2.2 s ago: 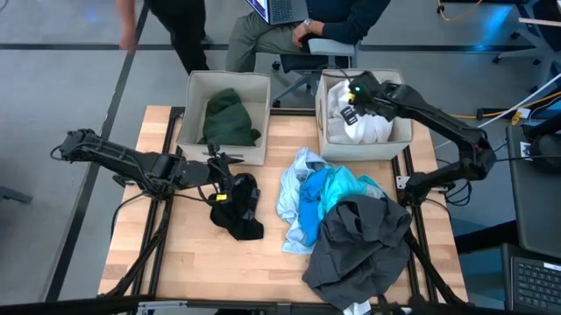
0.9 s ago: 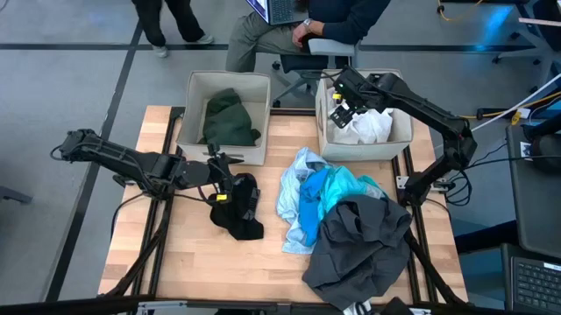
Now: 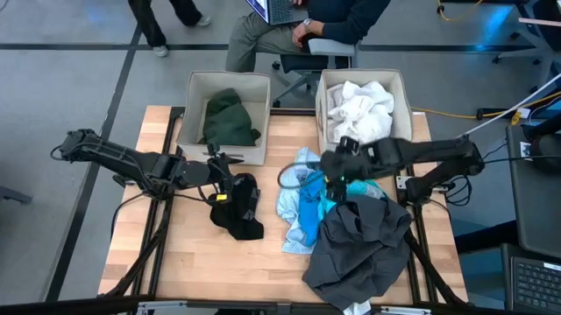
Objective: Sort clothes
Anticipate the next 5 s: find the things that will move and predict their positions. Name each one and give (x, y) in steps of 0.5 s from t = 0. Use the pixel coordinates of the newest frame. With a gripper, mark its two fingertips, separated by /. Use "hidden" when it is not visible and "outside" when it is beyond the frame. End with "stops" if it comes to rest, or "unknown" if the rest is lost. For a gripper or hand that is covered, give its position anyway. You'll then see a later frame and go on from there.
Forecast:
turquoise and white garment: (347, 190) (347, 190) (347, 190) (346, 191) (338, 188) (321, 183) (302, 169) (283, 150) (274, 121) (264, 122) (254, 124)
bright blue cloth: (313, 205) (313, 205) (312, 206) (312, 207) (307, 204) (294, 198) (288, 195) (288, 194) (288, 192) stops
pale blue shirt: (301, 199) (301, 199) (301, 200) (301, 200) (297, 198) (289, 193) (287, 190) (290, 188) stops
robot's left gripper: (244, 162)/(247, 173) (244, 162)/(247, 173) (244, 162)/(247, 173) (244, 162)/(247, 173) (244, 162)/(247, 173) (244, 162)/(247, 173) (245, 161)/(248, 172) (245, 160)/(248, 171) (223, 137)/(228, 147) stops
robot's right gripper: (324, 180)/(329, 163) (331, 195)/(336, 178) (328, 204)/(336, 191) (333, 201)/(334, 197) (331, 192)/(331, 192) (322, 174)/(322, 174) (305, 150)/(306, 149) (287, 113)/(287, 112) (276, 74)/(277, 73) (270, 42)/(270, 41) (235, 73)/(236, 72)

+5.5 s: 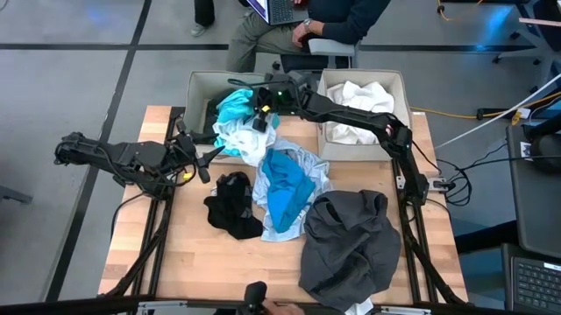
turquoise and white garment: (244, 126) (241, 122) (237, 118) stops
robot's left gripper: (219, 135)/(225, 146) (219, 135)/(225, 146) (219, 135)/(225, 146) (219, 135)/(225, 146) (219, 135)/(225, 146) (221, 137)/(227, 147) (234, 149)/(239, 159) (221, 121)/(229, 128) (241, 112)/(246, 119) (242, 119)/(248, 124) (240, 129)/(245, 134)
robot's right gripper: (246, 103)/(246, 102) (245, 104)/(249, 91) (269, 120)/(272, 102) (265, 124)/(269, 108) (245, 116)/(250, 101) (256, 116)/(261, 98) (307, 145)/(310, 126) (315, 160)/(318, 142) stops

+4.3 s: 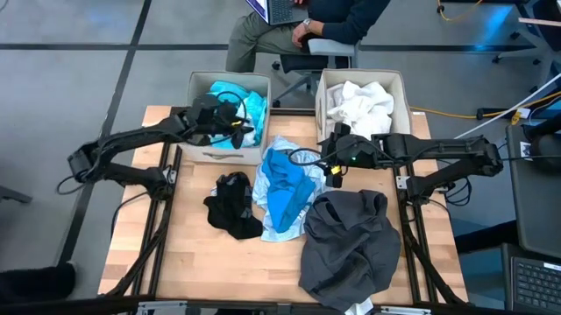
bright blue cloth: (287, 188) (287, 188) (287, 188) (287, 188) (287, 188) (287, 189) (286, 191) (286, 194) (287, 189) (288, 174) (277, 142)
robot's left gripper: (250, 122)/(253, 129) (241, 128)/(246, 133) (237, 114)/(243, 120) (239, 140)/(240, 150) (244, 171)/(244, 181) (241, 179)/(242, 188) (242, 179)/(243, 188) (242, 179)/(243, 188) (243, 178)/(243, 188) (242, 168)/(243, 178) (232, 138)/(237, 149)
robot's right gripper: (315, 163)/(318, 146) (315, 163)/(318, 146) (315, 163)/(318, 146) (308, 174)/(310, 157) (290, 193)/(290, 177) (281, 191)/(283, 175) (281, 193)/(282, 179) (283, 187)/(283, 183) (284, 181)/(285, 180) (289, 162)/(289, 162) (282, 129)/(282, 129)

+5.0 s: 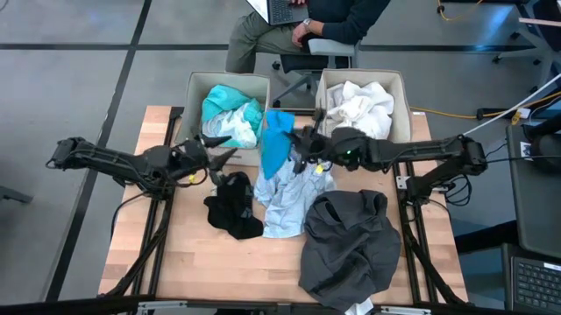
bright blue cloth: (277, 142) (275, 97) (244, 90) (240, 107) (239, 116) (243, 115) stops
robot's right gripper: (282, 129)/(282, 129) (283, 78)/(283, 77) (250, 73)/(250, 73) (245, 106)/(246, 105) (246, 110)/(249, 102) (251, 105)/(259, 89) (260, 127)/(266, 110) (284, 170)/(287, 154) (285, 174)/(290, 160) (286, 182)/(291, 169) (286, 188)/(291, 176)

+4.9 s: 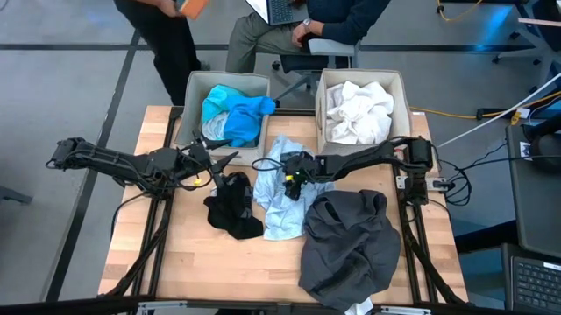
pale blue shirt: (290, 186) (289, 187) (287, 187) (289, 185) (288, 176) (292, 152) (284, 125) (265, 99) (245, 97) (234, 111) (235, 120)
robot's left gripper: (234, 141)/(238, 152) (234, 141)/(238, 152) (234, 141)/(239, 152) (234, 141)/(239, 152) (234, 141)/(239, 152) (234, 141)/(239, 152) (232, 139)/(237, 149) (229, 137)/(235, 147) (230, 137)/(235, 148) (214, 133)/(219, 143) (209, 131)/(215, 140)
robot's right gripper: (286, 187)/(291, 175) (288, 187)/(291, 179) (289, 183)/(290, 179) (289, 175)/(290, 173) (292, 159)/(293, 157) (305, 134)/(305, 132) (314, 96)/(315, 93) (286, 66)/(288, 63) (238, 51)/(240, 48) (222, 89)/(223, 87) (224, 107)/(228, 99)

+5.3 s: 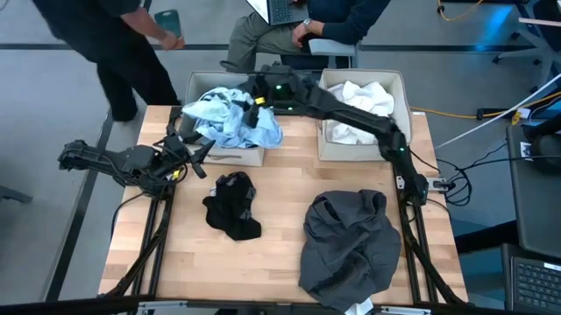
pale blue shirt: (233, 120) (233, 120) (232, 120) (232, 120) (232, 120) (232, 121) (230, 124) (224, 129) stops
robot's left gripper: (209, 131)/(215, 140) (216, 137)/(222, 147) (230, 139)/(236, 149) (226, 128)/(233, 136) (217, 140)/(223, 147) (257, 121)/(262, 130) (241, 116)/(246, 123) (229, 133)/(234, 140) (229, 127)/(234, 135) (231, 111)/(237, 119) (243, 158)/(245, 168)
robot's right gripper: (233, 102)/(239, 88) (285, 143)/(287, 126) (310, 159)/(315, 144) (320, 184)/(325, 170) (318, 195)/(320, 180) stops

